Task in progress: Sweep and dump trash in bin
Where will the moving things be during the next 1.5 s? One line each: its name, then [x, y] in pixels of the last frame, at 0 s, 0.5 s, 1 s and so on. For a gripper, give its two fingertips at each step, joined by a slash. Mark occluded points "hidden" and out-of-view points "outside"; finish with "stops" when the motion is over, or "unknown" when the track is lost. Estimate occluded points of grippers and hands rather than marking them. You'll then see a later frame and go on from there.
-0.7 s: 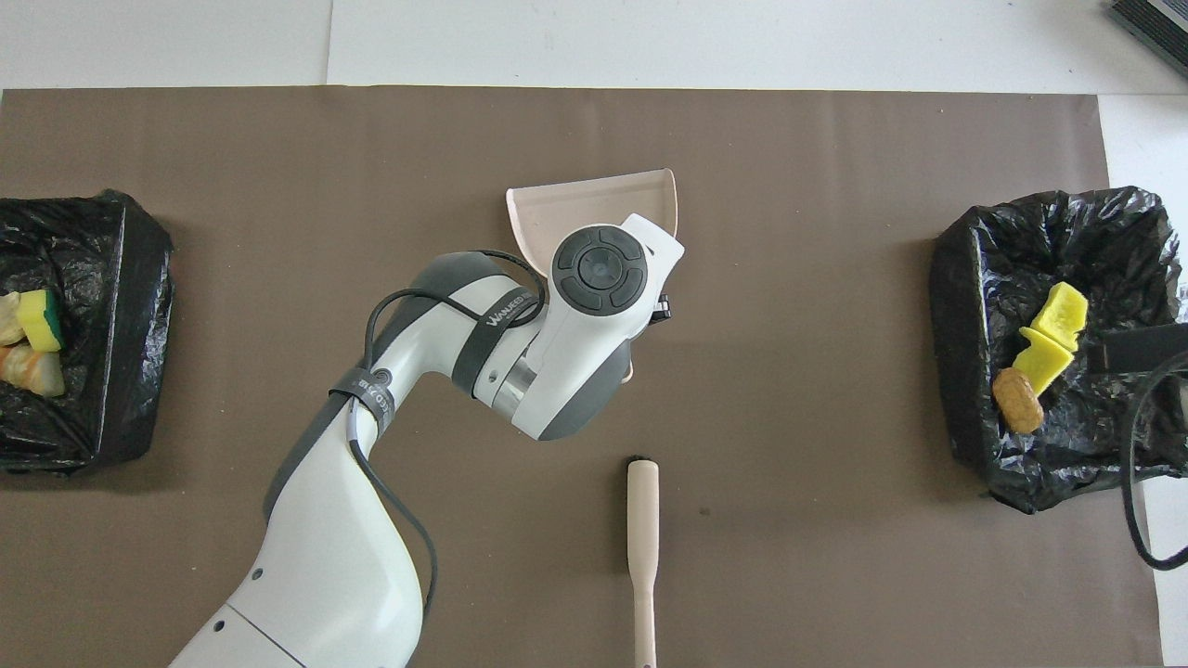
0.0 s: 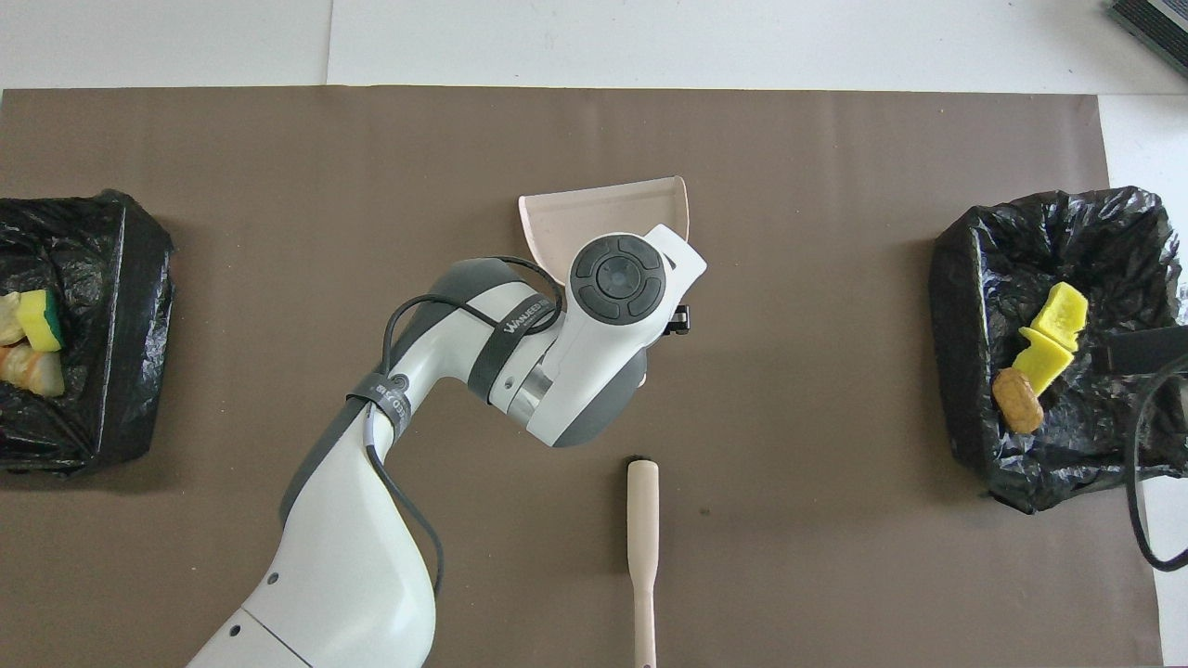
robot's left gripper: [659, 326]/[596, 328] [598, 298]/[522, 296] [358, 264]/[263, 251] [193, 276]/[84, 259]

